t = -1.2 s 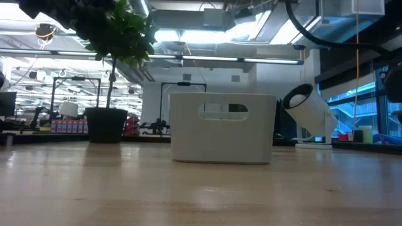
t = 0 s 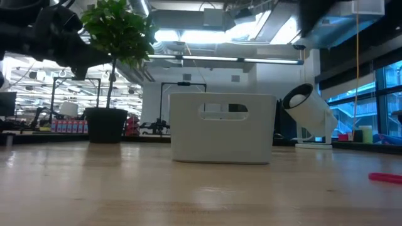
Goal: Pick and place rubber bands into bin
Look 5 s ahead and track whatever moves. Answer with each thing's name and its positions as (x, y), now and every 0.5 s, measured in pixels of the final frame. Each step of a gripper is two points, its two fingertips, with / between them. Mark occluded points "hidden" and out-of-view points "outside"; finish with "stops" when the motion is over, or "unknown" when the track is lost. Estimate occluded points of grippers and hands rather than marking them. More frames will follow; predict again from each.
red rubber bands: (388, 178) (388, 178) (388, 178) (388, 178) (388, 178) (388, 178) (393, 174) (373, 88) (268, 46) (216, 91) (222, 119)
robot's right gripper: (310, 40)/(310, 40) (250, 57)/(250, 57) (277, 49)/(278, 49) (386, 87)/(387, 88) outside outside outside outside (272, 34)/(272, 34) (218, 84)/(218, 84) (219, 102)/(223, 104)

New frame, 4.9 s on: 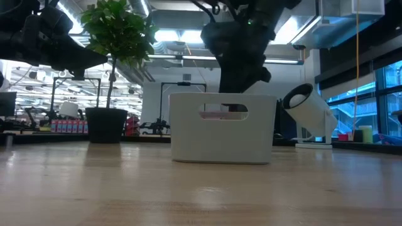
robot's right gripper: (220, 105)/(223, 106) (237, 69)/(238, 71) (289, 68)/(289, 68) (313, 57)/(313, 57) (323, 46)/(323, 46) (316, 58)/(316, 59) stops

